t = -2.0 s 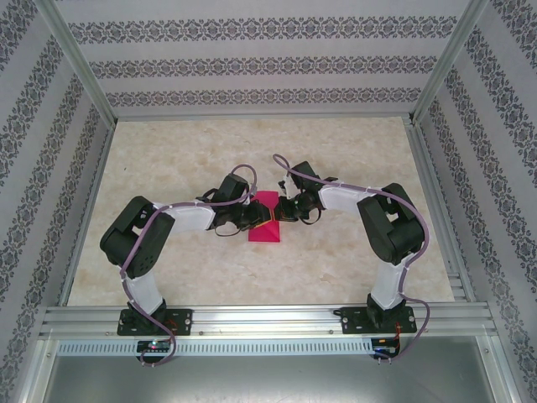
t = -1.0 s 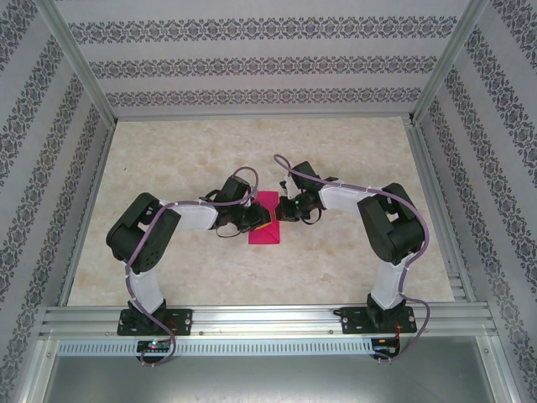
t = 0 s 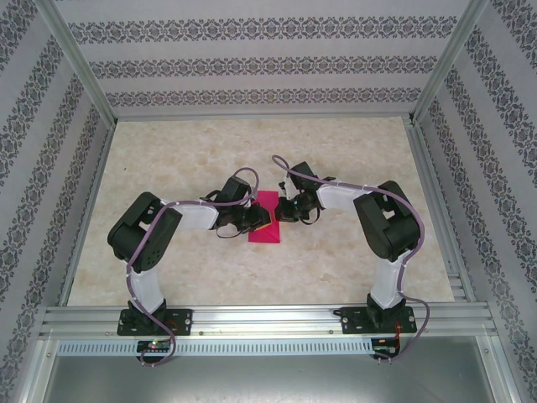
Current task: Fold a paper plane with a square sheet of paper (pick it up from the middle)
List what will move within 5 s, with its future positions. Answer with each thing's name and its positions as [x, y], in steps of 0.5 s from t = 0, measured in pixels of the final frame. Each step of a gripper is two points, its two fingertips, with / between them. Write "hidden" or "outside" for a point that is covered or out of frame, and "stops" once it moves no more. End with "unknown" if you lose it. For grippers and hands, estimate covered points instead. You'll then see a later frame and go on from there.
robot's left gripper: [267, 224]/[270, 223] [267, 225]/[270, 223] [267, 226]/[269, 224] [266, 226]/[268, 225] [266, 225]/[268, 224] [258, 223]/[261, 221] [248, 215]/[253, 212] [261, 218]/[264, 217] [260, 223]/[262, 223] stops
robot's right gripper: [276, 219]/[276, 219] [276, 219]/[276, 219] [277, 216]/[281, 217] [275, 216]/[275, 216] [275, 222]/[275, 222] [276, 223]/[276, 223] [276, 223]/[276, 223] [276, 223]/[276, 223] [276, 222]/[277, 222] [270, 233]/[271, 233] [272, 237]/[273, 237]

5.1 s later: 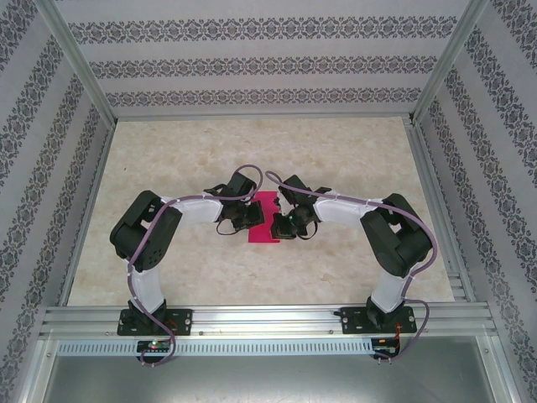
robot's left gripper: [260, 223]/[261, 223] [260, 223]/[261, 223] [260, 223]/[261, 223] [260, 224]/[261, 224] [260, 224]/[260, 223] [260, 223]/[260, 223] [260, 223]/[260, 223] [260, 224]/[260, 224] [269, 227]/[269, 227] [270, 235]/[271, 235] [268, 235]/[269, 234]

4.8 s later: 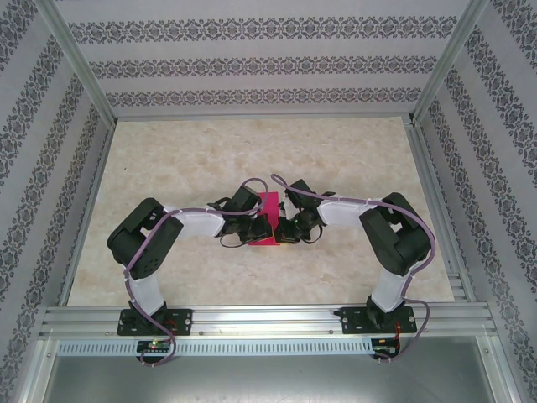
pink folded paper: [264, 219] [264, 219] [264, 219] [264, 219] [264, 219] [264, 219] [264, 219] [265, 219] [265, 217] [265, 215] [249, 204]
robot's left gripper: [270, 236]/[270, 236] [259, 226]/[260, 226] [245, 215]/[246, 214] [240, 207]/[247, 203] [245, 218]/[254, 213] [250, 221]/[259, 216] [253, 228]/[262, 223] [255, 225]/[262, 221] [260, 223]/[266, 219] [264, 219]/[264, 219] [257, 194]/[258, 194]
robot's right gripper: [276, 243]/[277, 243] [277, 244]/[278, 244] [276, 243]/[277, 243] [268, 210]/[277, 212] [273, 220]/[281, 221] [275, 219]/[277, 219] [277, 217]/[277, 217] [280, 218]/[280, 218] [279, 218]/[280, 219] [287, 195]/[302, 201] [315, 182]/[337, 192]

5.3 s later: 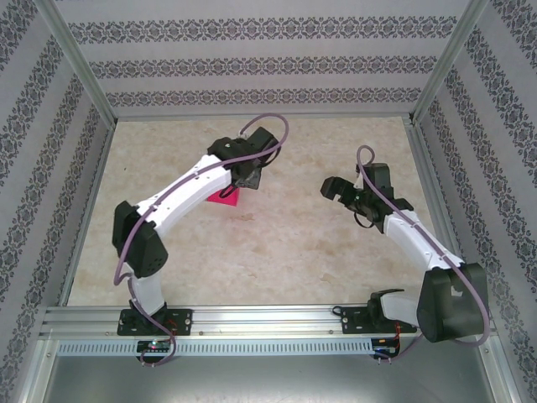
pink folded paper: [226, 190] [240, 180] [258, 189] [256, 198] [254, 207] [254, 207] [253, 207] [268, 217] stops
robot's left gripper: [238, 177]/[239, 177] [239, 197]/[240, 197] [249, 206]/[252, 207] [263, 202]/[282, 209] [222, 196]/[252, 193] [190, 207]/[217, 196] [188, 209]/[214, 196] [202, 206]/[221, 196] [261, 208]/[267, 206] [259, 212]/[262, 211] [256, 215]/[259, 214]
robot's right gripper: [325, 187]/[348, 199] [331, 186]/[354, 199] [333, 188]/[356, 201] [332, 188]/[353, 201] [283, 194]/[298, 199] [232, 204]/[243, 204] [234, 220]/[244, 218] [259, 225]/[272, 221] [284, 216]/[300, 223] [280, 217]/[294, 225] [276, 227]/[290, 233]

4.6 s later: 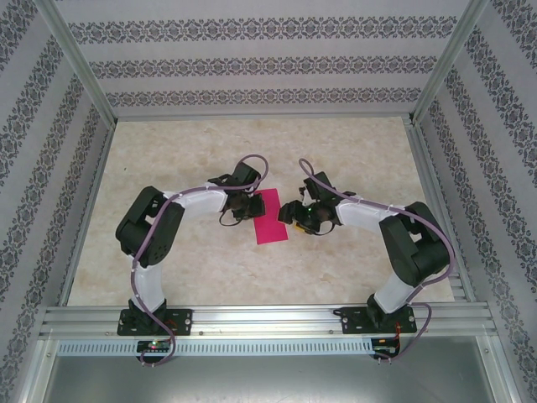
robot's right gripper: [279, 220]/[293, 227] [276, 229]/[289, 235] [273, 234]/[284, 238] [279, 230]/[282, 232] [282, 228]/[282, 228] [281, 227]/[282, 228] [269, 220]/[269, 220] [268, 218]/[268, 219] stops

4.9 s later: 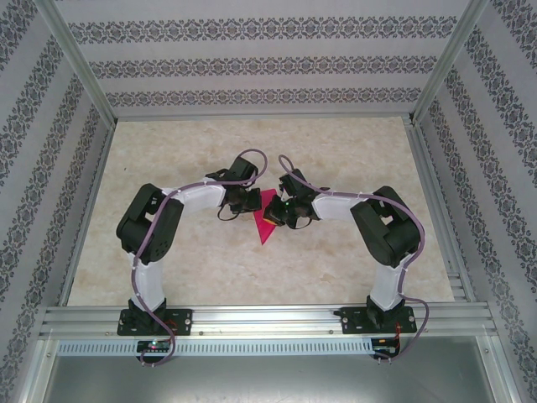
robot's left gripper: [255, 208]/[258, 207] [252, 207]/[254, 207] [252, 209]/[253, 209] [253, 210]/[253, 209] [252, 209]/[253, 209] [243, 203]/[244, 203] [255, 209]/[255, 209] [259, 217]/[259, 216] stops

